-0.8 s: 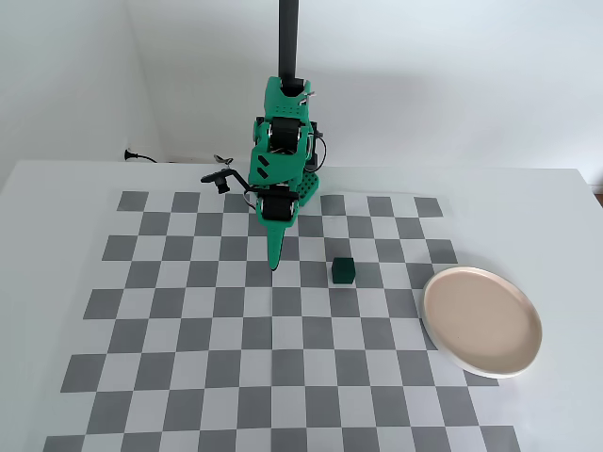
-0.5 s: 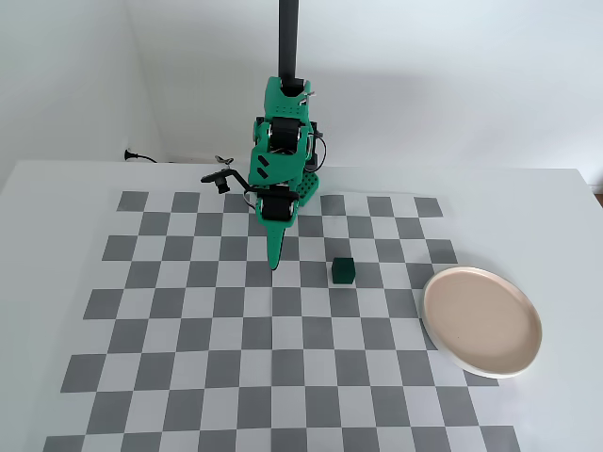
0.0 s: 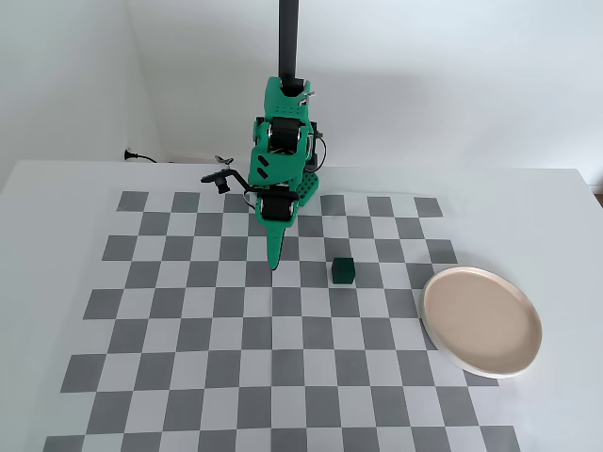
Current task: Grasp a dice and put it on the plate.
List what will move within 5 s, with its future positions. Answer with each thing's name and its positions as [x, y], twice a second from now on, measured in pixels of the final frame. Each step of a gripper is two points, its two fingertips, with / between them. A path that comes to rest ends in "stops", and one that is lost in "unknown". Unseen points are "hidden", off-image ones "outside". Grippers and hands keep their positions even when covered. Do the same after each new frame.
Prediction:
gripper: [273, 271]/[273, 271] [289, 271]/[289, 271] [288, 268]/[288, 268] [297, 263]/[309, 260] [317, 262]/[337, 254] [323, 266]/[357, 252] [325, 275]/[362, 261] [327, 284]/[363, 270] [333, 293]/[366, 280] [328, 282]/[357, 269] [327, 278]/[340, 272]

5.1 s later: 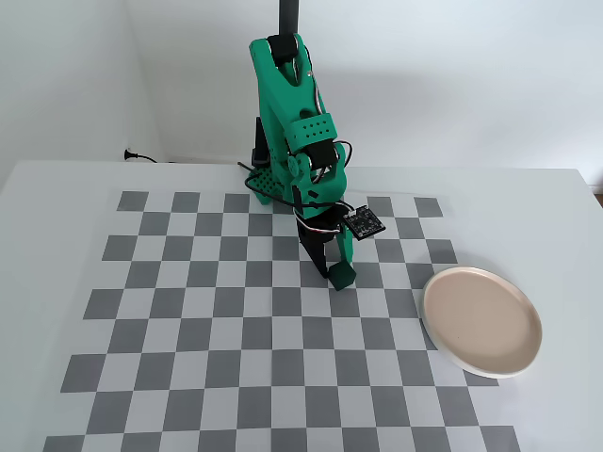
dark green cube: [342, 275] [346, 268] [391, 248] [439, 245] [454, 268] [469, 291] [481, 310] stops
gripper: [327, 278]/[341, 272] [333, 271]/[347, 265] [375, 255]/[388, 247] [422, 253]/[433, 243] [452, 292]/[464, 280] [460, 310]/[474, 297] [449, 287]/[465, 273] [425, 225]/[433, 219] [332, 236]/[332, 236] [284, 268]/[284, 268] [280, 274]/[280, 274]

